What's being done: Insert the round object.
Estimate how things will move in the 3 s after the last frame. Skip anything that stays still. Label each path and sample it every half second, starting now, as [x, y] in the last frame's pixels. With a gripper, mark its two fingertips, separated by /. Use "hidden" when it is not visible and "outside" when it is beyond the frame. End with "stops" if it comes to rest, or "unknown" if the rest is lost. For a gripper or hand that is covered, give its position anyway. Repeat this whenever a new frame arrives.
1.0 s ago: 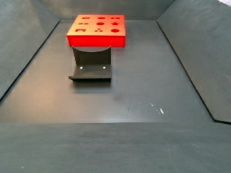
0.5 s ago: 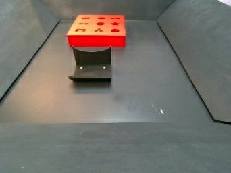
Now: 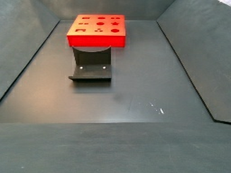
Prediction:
green cylindrical peg: hidden [106, 2] [102, 3] [100, 6] [98, 10] [97, 12] [97, 14]
robot gripper: outside outside outside outside [92, 6]/[101, 7] [92, 8]/[101, 9] [91, 12]/[101, 13]

